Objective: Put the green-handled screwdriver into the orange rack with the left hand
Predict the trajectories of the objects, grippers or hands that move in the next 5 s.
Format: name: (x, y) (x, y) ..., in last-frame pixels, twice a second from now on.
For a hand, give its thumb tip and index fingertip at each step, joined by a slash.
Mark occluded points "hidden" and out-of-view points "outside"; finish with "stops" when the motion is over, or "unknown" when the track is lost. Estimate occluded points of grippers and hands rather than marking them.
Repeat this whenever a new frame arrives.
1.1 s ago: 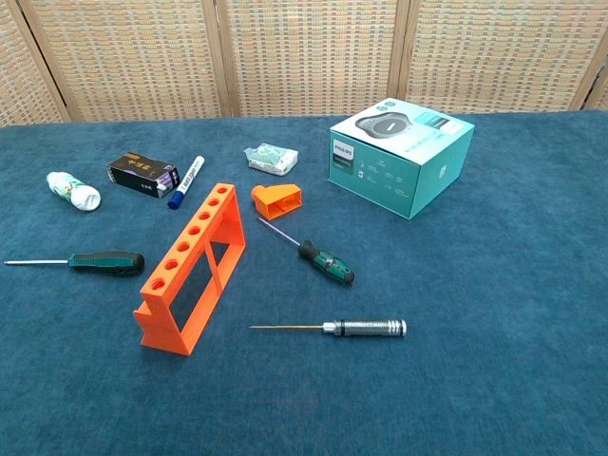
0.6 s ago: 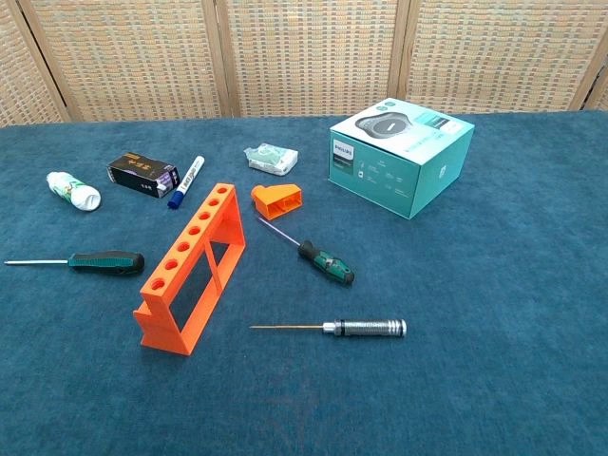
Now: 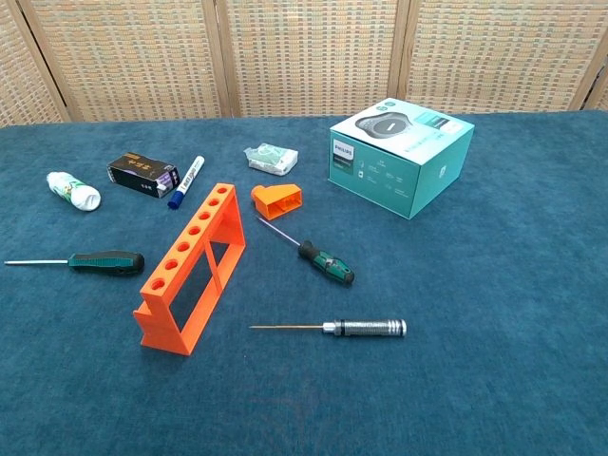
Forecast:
teal-green and black handled screwdriver: (89, 262) (89, 262) (89, 262) (89, 262) (89, 262) (90, 258) (92, 248) (105, 169) (104, 107) (141, 94) (190, 84)
left robot hand: outside (0, 209)/(9, 147) (55, 249)/(80, 199) (85, 268)/(110, 225) (97, 279)/(118, 242) (111, 276)/(125, 245) (114, 261)/(122, 237) (115, 174)/(113, 140) (109, 101)/(98, 66) (147, 80)/(134, 41) (197, 64)/(181, 26)

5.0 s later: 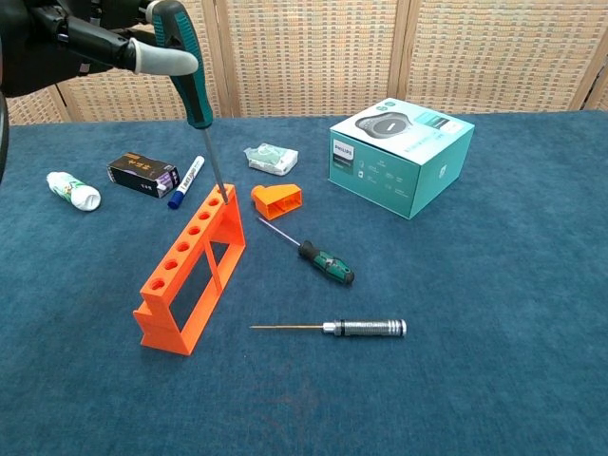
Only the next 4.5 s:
teal-green and black handled screwdriver: (190, 84) (185, 85) (175, 100) (177, 125) (181, 156) (184, 180) (187, 192) (191, 195) (195, 194) (197, 195)
left robot hand: (197, 64)/(181, 26) (193, 64)/(178, 27) (183, 78)/(170, 41) (184, 104)/(172, 68) (184, 141)/(173, 107) (184, 169)/(171, 137) (187, 183)/(175, 150) (190, 183)/(187, 152) (184, 149)/(192, 120) (142, 89)/(155, 51)

